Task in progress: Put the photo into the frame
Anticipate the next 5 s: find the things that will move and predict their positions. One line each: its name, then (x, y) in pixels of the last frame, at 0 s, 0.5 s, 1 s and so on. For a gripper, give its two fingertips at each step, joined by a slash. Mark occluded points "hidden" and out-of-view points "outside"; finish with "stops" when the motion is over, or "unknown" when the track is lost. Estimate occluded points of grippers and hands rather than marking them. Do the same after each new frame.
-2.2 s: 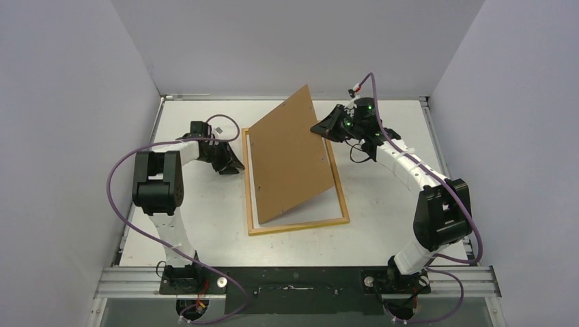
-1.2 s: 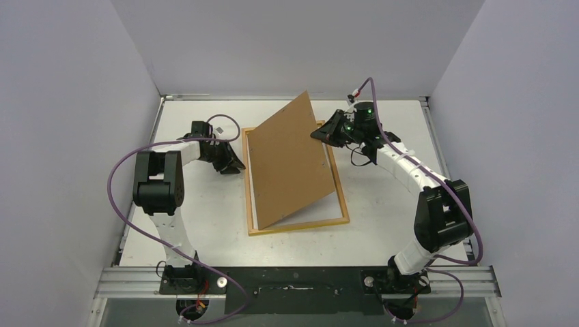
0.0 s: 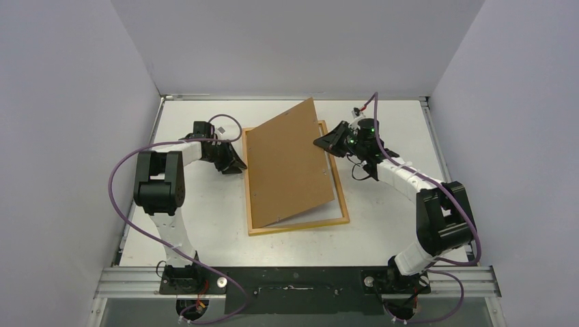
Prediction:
brown backing board: (287, 165) (288, 167) (289, 169) (289, 171) (290, 174) (290, 175) (290, 175) (289, 177) stops
robot's left gripper: (242, 171)/(246, 167) (242, 171)/(247, 167) (242, 171)/(248, 167) (242, 171)/(248, 167) (242, 171)/(248, 166) (242, 171)/(249, 166) (242, 173)/(251, 167) (241, 183)/(251, 177) (240, 184)/(250, 178) (237, 186)/(247, 181) (231, 192)/(246, 186)
robot's right gripper: (315, 142)/(316, 143) (319, 149)/(323, 153) (317, 155)/(326, 161) (316, 153)/(326, 159) (315, 150)/(330, 157) (318, 156)/(333, 161) (327, 167)/(345, 171) (320, 185)/(339, 187) (321, 194)/(340, 194) (324, 198)/(343, 198) (321, 200)/(339, 200)

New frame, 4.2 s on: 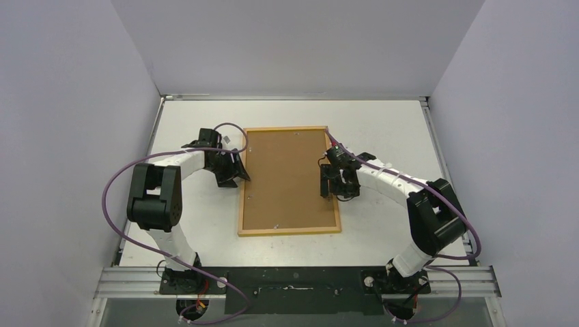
wooden picture frame: (288, 180) (288, 180) (288, 180) (288, 180) (291, 180) (297, 181) stops
brown backing board: (288, 180) (288, 180) (288, 180) (288, 180) (291, 180) (297, 181) stops
robot's left gripper: (237, 185)/(249, 179) (236, 186)/(248, 181) (231, 196)/(245, 190) (235, 198)/(246, 193) (242, 212)/(250, 209) (256, 218)/(260, 216) (259, 218)/(263, 216) stops
robot's right gripper: (325, 196)/(344, 197) (322, 197)/(340, 197) (322, 202)/(341, 200) (298, 207)/(303, 205) (283, 220)/(294, 218) (297, 222)/(306, 223) (300, 227)/(306, 228) (296, 226)/(301, 227) (295, 225)/(300, 227) (296, 224)/(300, 227) (290, 224)/(294, 228)

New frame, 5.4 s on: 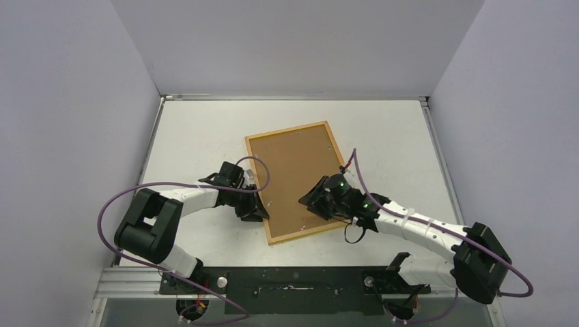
robot's left gripper: (262, 219)/(268, 216) (252, 206)/(266, 201) (256, 189)/(268, 183) (255, 175)/(266, 170) (249, 171)/(262, 166) (239, 195)/(253, 190) (244, 205)/(253, 201) (248, 204)/(253, 203) stops
robot's right gripper: (300, 200)/(309, 207) (342, 183)/(362, 193) (343, 186)/(365, 194) (329, 200)/(351, 205) (327, 202)/(350, 206) (278, 203)/(287, 201) (272, 216)/(276, 215) (273, 221)/(277, 219) stops

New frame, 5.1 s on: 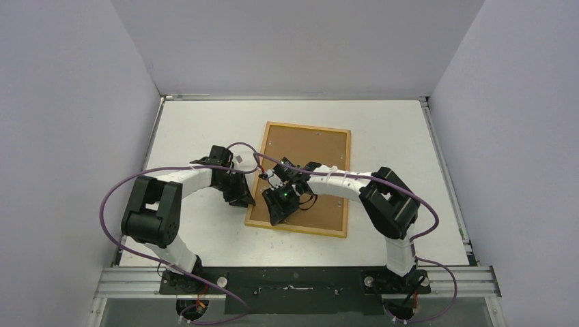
wooden picture frame: (302, 178) (302, 178) (302, 178) (303, 178) (303, 178) (303, 178) (303, 178) (303, 178) (304, 178) (309, 182) (313, 191)
brown backing board: (302, 178) (302, 178) (302, 178) (303, 178) (303, 178) (303, 178) (303, 178) (303, 178) (304, 178) (309, 182) (313, 191)
robot's left gripper: (249, 205)/(253, 203) (249, 205)/(254, 202) (250, 201)/(256, 197) (251, 199)/(255, 197) (251, 199)/(255, 197) (251, 199)/(255, 197) (249, 196)/(257, 192) (245, 159)/(258, 154) (255, 160)/(263, 157) (265, 169)/(268, 168) (268, 177)/(271, 176)
robot's right gripper: (273, 225)/(280, 220) (267, 209)/(280, 208) (267, 187)/(275, 190) (260, 185)/(268, 190) (255, 181)/(263, 186) (252, 181)/(260, 185) (261, 170)/(269, 176) (287, 137)/(298, 142) (294, 142)/(303, 146) (291, 152)/(299, 156) (283, 158)/(290, 161)

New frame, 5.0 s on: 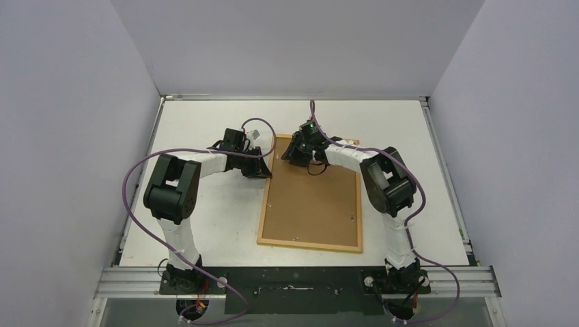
robot's left gripper: (268, 177)/(271, 176) (268, 177)/(271, 176) (268, 177)/(271, 176) (268, 177)/(271, 176) (263, 178)/(269, 176) (261, 151)/(270, 148) (260, 153)/(271, 150) (264, 148)/(272, 146) (269, 149)/(272, 149) stops
robot's right gripper: (283, 158)/(290, 161) (277, 154)/(282, 157) (272, 153)/(277, 156) (271, 153)/(275, 156) (275, 150)/(282, 154) (315, 126)/(325, 133) (324, 139)/(334, 149) (320, 138)/(328, 150) (319, 135)/(326, 147) stops

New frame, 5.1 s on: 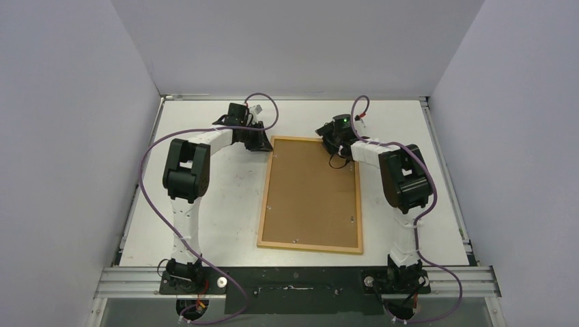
robot's left gripper: (269, 150)/(272, 149) (261, 148)/(268, 145) (254, 153)/(265, 150) (253, 178)/(263, 175) (251, 182)/(261, 179) (253, 184)/(262, 182) (253, 184)/(260, 183) (255, 184)/(261, 183) (254, 183)/(261, 182) (254, 178)/(264, 176) (249, 188)/(259, 186)
robot's right gripper: (317, 131)/(323, 142) (329, 117)/(339, 128) (360, 143)/(375, 150) (341, 169)/(360, 172) (348, 168)/(366, 172) (349, 166)/(362, 170) (351, 167)/(359, 170) (350, 166)/(355, 168) (349, 164)/(356, 167) (348, 161)/(366, 167) (346, 204)/(367, 208)

